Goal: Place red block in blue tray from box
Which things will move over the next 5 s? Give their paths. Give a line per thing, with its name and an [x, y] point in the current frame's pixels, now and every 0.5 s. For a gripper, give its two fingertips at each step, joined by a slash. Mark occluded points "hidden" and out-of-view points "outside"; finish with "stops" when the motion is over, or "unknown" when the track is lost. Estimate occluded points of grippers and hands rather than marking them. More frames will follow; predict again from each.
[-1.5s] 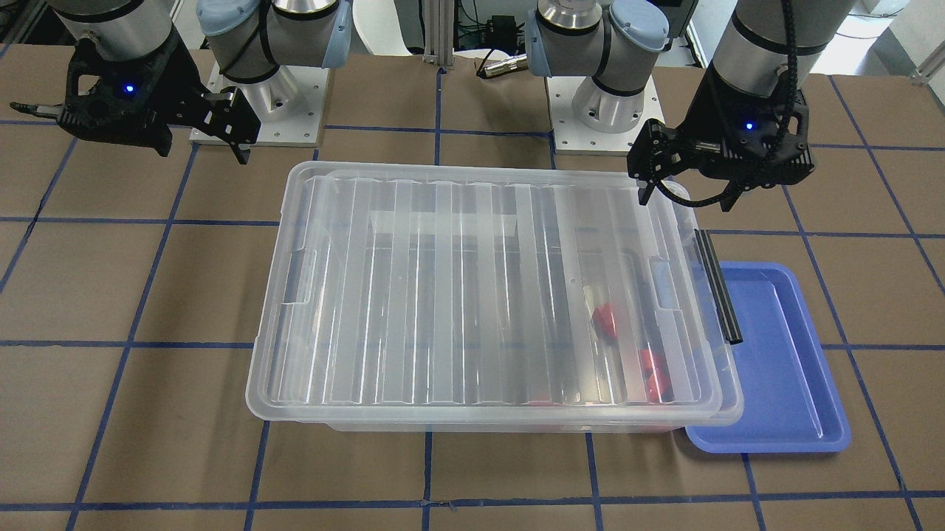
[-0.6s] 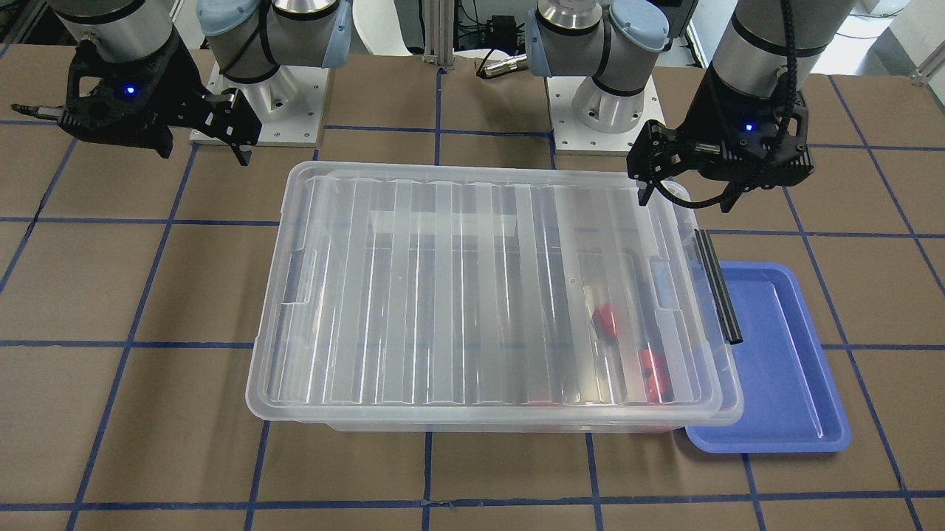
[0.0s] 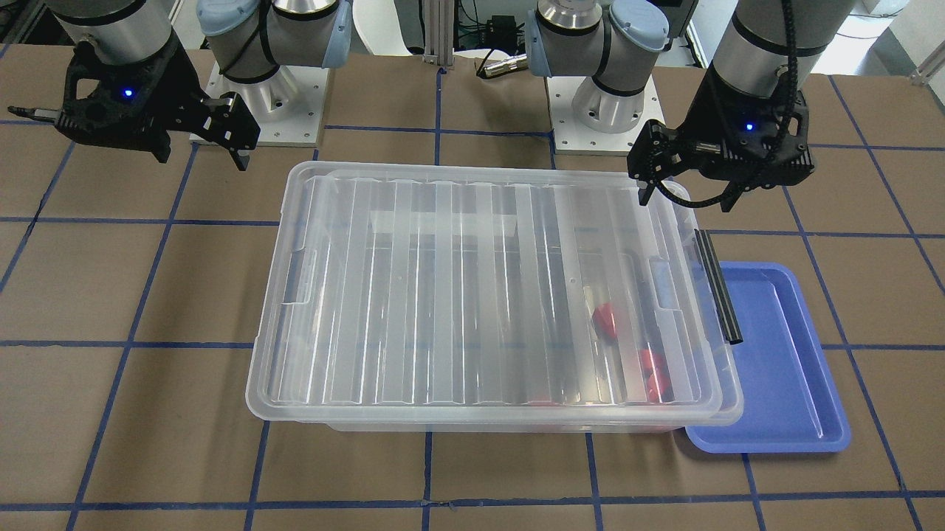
clear plastic box lid: [483, 289] [483, 289] [483, 289] [483, 289] [483, 289] [483, 289] [483, 289] [482, 289] [470, 289] [449, 289] [418, 287]
robot's right gripper: [243, 166]/[171, 158] [247, 172]/[176, 164] [251, 230]/[181, 223] [267, 260]/[200, 254] [275, 275]/[210, 270] [284, 278]/[220, 275] [285, 281]/[222, 278] [286, 285]/[222, 282] [276, 286]/[212, 285] [252, 287]/[186, 286] [218, 287]/[151, 286]

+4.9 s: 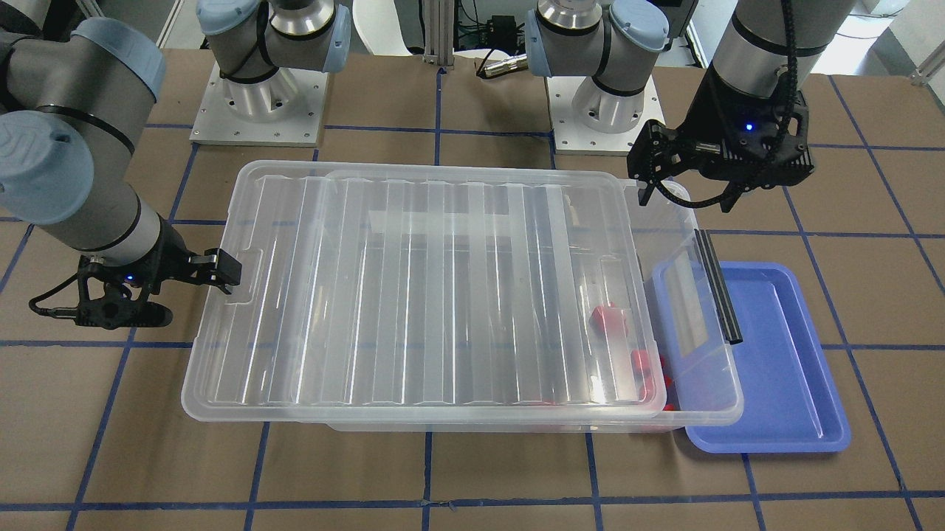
clear plastic box lid: [425, 288] [399, 287] [372, 287] [349, 286] [339, 285] [329, 285] stops
robot's left gripper: [718, 207]/[644, 201] [717, 208]/[643, 202] [716, 208]/[642, 202] [707, 213]/[635, 206] [695, 214]/[625, 207] [682, 233]/[616, 226] [661, 258]/[601, 257] [634, 268]/[580, 270] [632, 266]/[582, 274] [634, 269]/[589, 282] [636, 280]/[592, 296]
robot's right gripper: [227, 287]/[161, 286] [198, 287]/[130, 286] [168, 287]/[100, 286] [146, 286]/[77, 286] [138, 285]/[67, 284] [129, 283]/[58, 282] [124, 277]/[50, 276] [122, 250]/[45, 249] [144, 213]/[62, 213] [153, 195]/[71, 194] [194, 186]/[115, 182]

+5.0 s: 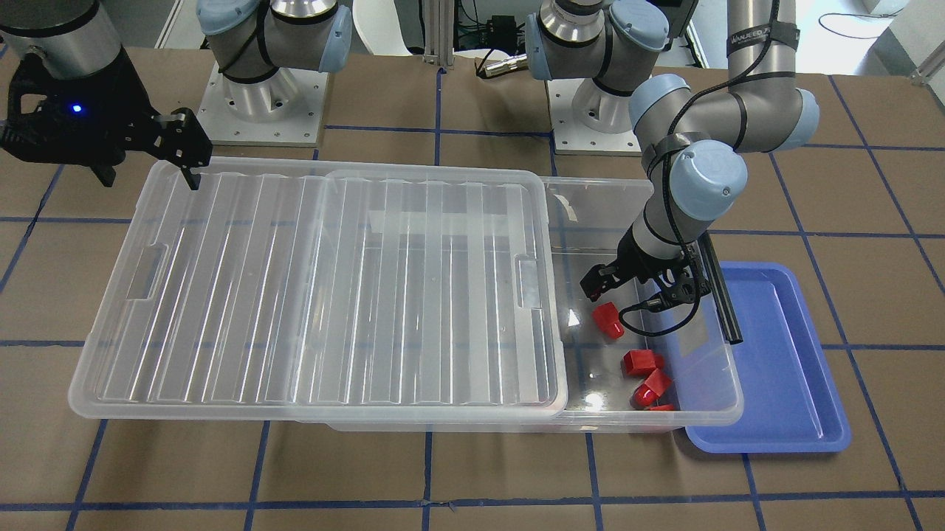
red block: [607, 319] [607, 319] [607, 319] [608, 319] [612, 319] [616, 320] [640, 299] [675, 274] [751, 284] [786, 299] [760, 318]
robot's left gripper: [636, 280]/[592, 296] [632, 286]/[588, 303] [628, 291]/[585, 307] [620, 297]/[582, 311] [607, 306]/[589, 313] [613, 311]/[598, 316] [625, 285]/[609, 290] [674, 256]/[654, 261] [770, 254]/[749, 256] [785, 301]/[766, 299] [752, 322]/[735, 319]
robot's right gripper: [193, 186]/[114, 182] [209, 189]/[130, 185] [205, 191]/[126, 188] [171, 193]/[89, 190] [163, 193]/[81, 190] [162, 193]/[81, 190] [160, 193]/[78, 190] [160, 192]/[78, 190] [147, 194]/[65, 192] [114, 227]/[32, 227] [88, 261]/[7, 263]

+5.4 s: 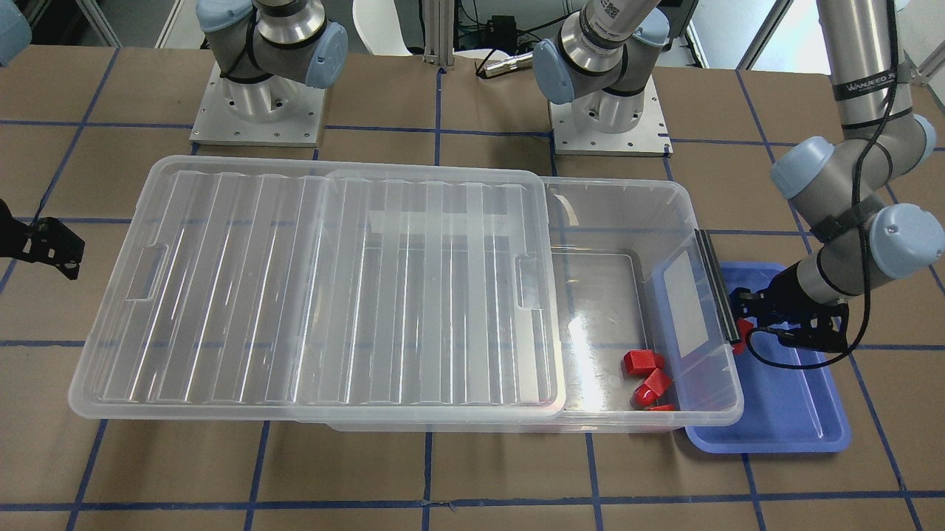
clear plastic box lid: [329, 285] [329, 285] [331, 285] [336, 285] [341, 286] [353, 286] [384, 286] [421, 288] [458, 289] [477, 289] [488, 289]
robot's left gripper: [751, 323]/[729, 320] [780, 310]/[730, 304] [797, 272]/[738, 267] [743, 230]/[675, 231] [710, 191]/[636, 191] [700, 198]/[628, 195] [701, 207]/[632, 205] [697, 210]/[629, 208] [707, 211]/[638, 212] [709, 220]/[640, 222] [708, 221]/[639, 223]
robot's right gripper: [72, 272]/outside [83, 282]/[8, 284] [97, 284]/[26, 285] [111, 282]/[42, 282] [115, 282]/[48, 281] [131, 287]/[66, 283] [162, 291]/[97, 285] [201, 295]/[138, 285] [236, 297]/[175, 284] [262, 297]/[203, 282] [266, 300]/[206, 284]

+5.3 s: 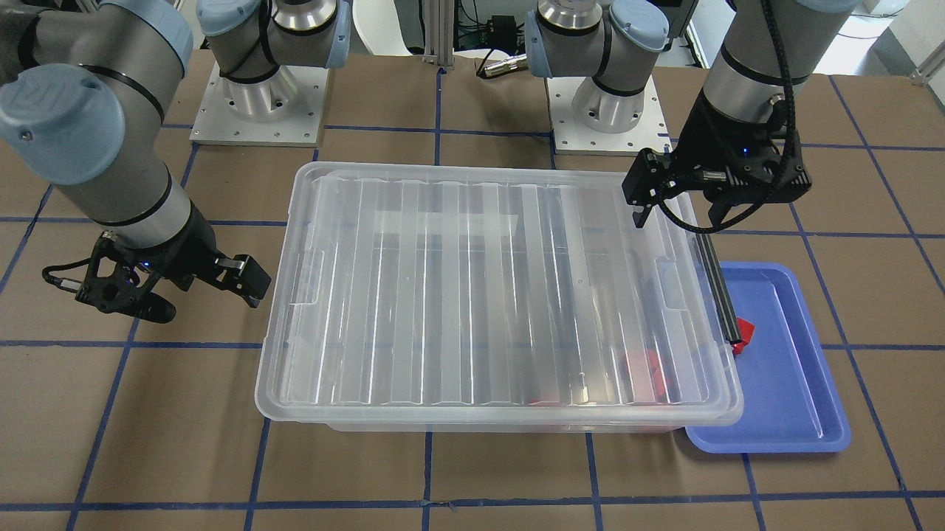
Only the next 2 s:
robot's right gripper: [254, 299]/[192, 283] [242, 233]/[175, 217] [244, 170]/[176, 154] [264, 156]/[197, 142] [269, 150]/[203, 137]

